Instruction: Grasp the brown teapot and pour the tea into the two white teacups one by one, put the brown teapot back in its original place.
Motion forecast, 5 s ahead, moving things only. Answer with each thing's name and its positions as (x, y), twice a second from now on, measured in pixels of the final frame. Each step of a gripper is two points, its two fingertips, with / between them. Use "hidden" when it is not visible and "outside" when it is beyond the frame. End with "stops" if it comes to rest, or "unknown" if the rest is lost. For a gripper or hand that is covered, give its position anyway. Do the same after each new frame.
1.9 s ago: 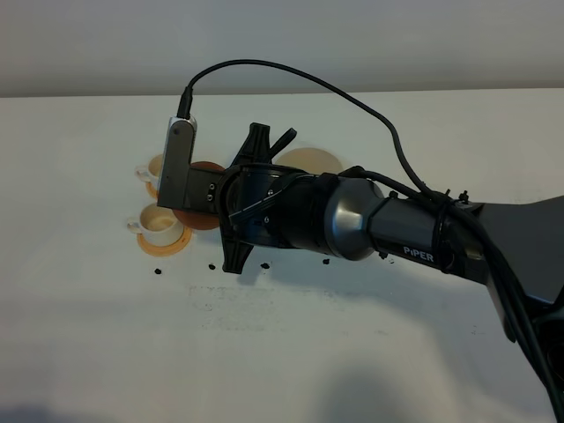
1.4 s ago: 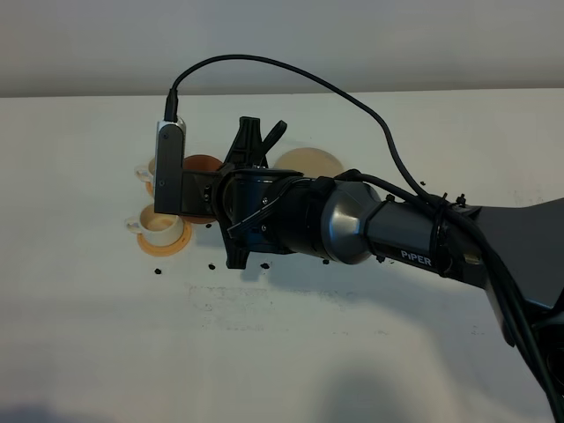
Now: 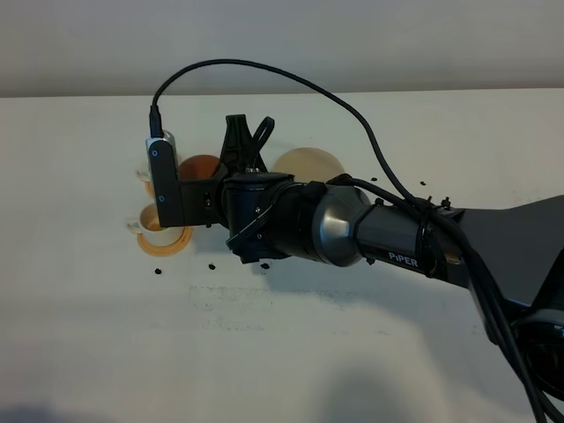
brown teapot: (198, 186) (198, 184) (198, 182) (197, 181) (196, 180) (195, 178) (194, 176) (194, 175) (193, 174) (193, 176) (193, 179)
black robot gripper: (225, 197)/(223, 186) (225, 196)/(223, 184) (225, 194)/(223, 182) (225, 193)/(222, 181) (224, 191)/(221, 180) (223, 190)/(219, 178) (223, 188)/(219, 176) (223, 186)/(218, 175) (222, 186)/(218, 174) (221, 188)/(218, 177) (218, 194)/(219, 183)

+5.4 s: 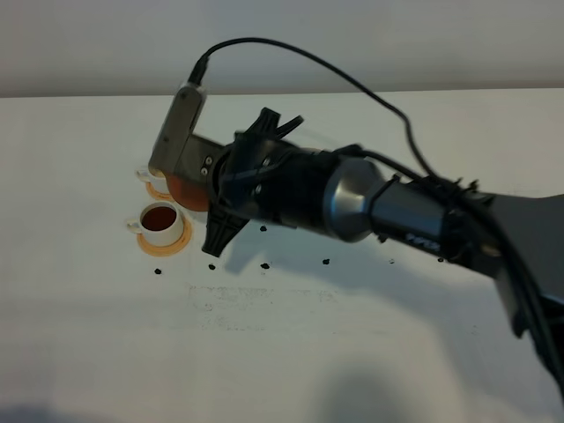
brown teapot: (191, 178) (186, 172) (194, 186) (212, 187) (222, 198) (222, 187) (220, 172) (213, 148) (202, 113) (202, 120) (203, 127)
black robot gripper: (212, 196)/(219, 185) (208, 197)/(218, 189) (215, 212)/(225, 205) (230, 213)/(241, 207) (239, 223)/(250, 217) (240, 212)/(250, 206) (239, 197)/(249, 191) (233, 172)/(244, 166) (223, 136)/(234, 129) (223, 141)/(233, 133) (224, 147)/(232, 137)

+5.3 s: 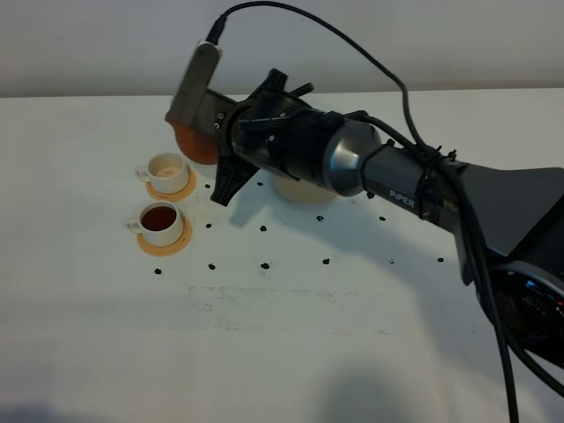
brown teapot: (203, 131) (203, 156) (205, 148) (206, 141) (204, 135) (202, 129) (201, 125) (203, 135) (206, 137) (206, 134) (204, 132)
black robot gripper: (224, 150)/(232, 139) (225, 171)/(229, 160) (229, 161)/(231, 150) (231, 153)/(232, 142) (230, 147)/(230, 135) (229, 141)/(227, 129) (227, 137)/(226, 125) (230, 146)/(227, 134) (232, 148)/(229, 137) (232, 144)/(228, 133) (230, 141)/(227, 131)

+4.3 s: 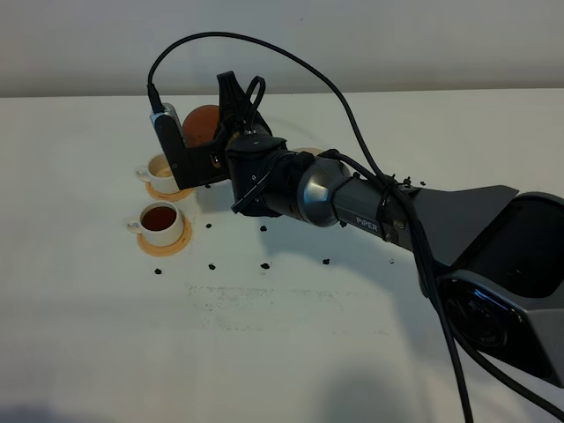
brown teapot: (206, 135) (205, 133) (202, 131) (199, 130) (197, 126) (195, 122) (194, 119) (194, 117) stops
black robot gripper: (233, 145)/(229, 134) (231, 142)/(228, 132) (229, 141)/(225, 130) (227, 139)/(222, 128) (226, 135)/(220, 125) (225, 131)/(218, 121) (224, 128)/(217, 118) (224, 126)/(217, 116) stops

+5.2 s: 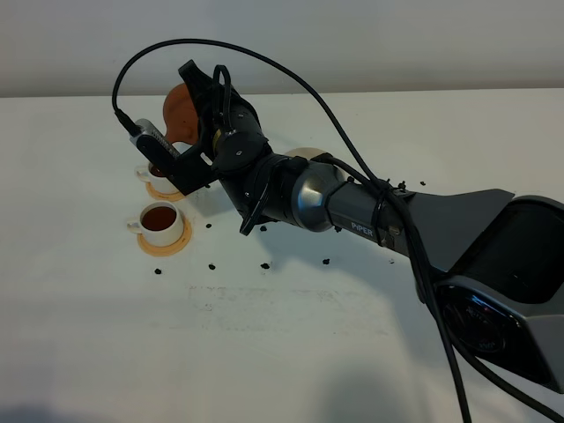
brown teapot: (192, 115) (191, 114) (191, 113) (193, 122) (191, 111) (210, 116) (224, 125) (229, 161) (230, 164) (233, 109) (278, 92)
black robot gripper: (223, 123)/(215, 114) (222, 123)/(214, 113) (222, 122)/(214, 113) (222, 133)/(217, 122) (217, 127)/(221, 116) (232, 137)/(241, 128) (243, 149)/(254, 142) (247, 182)/(256, 176) (248, 185)/(257, 178) (257, 135)/(267, 128) (300, 125)/(311, 120)

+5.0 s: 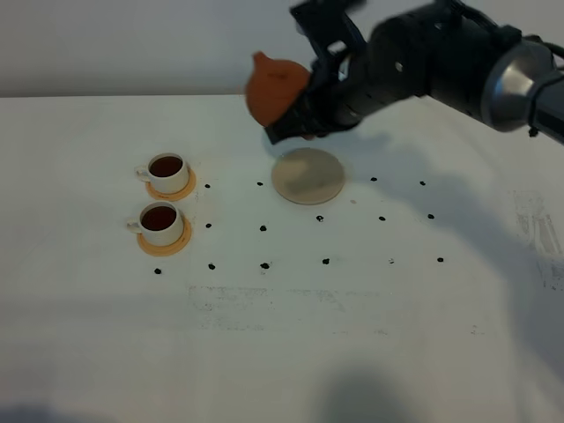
brown teapot: (278, 92) (285, 145) (298, 158) (306, 165) stops
black robot gripper: (300, 125)/(311, 120) (302, 177)/(313, 172) (312, 188)/(324, 184) (318, 195)/(332, 191) (322, 200)/(353, 191) (365, 161)/(390, 157) (475, 150)/(497, 146) outside outside outside outside

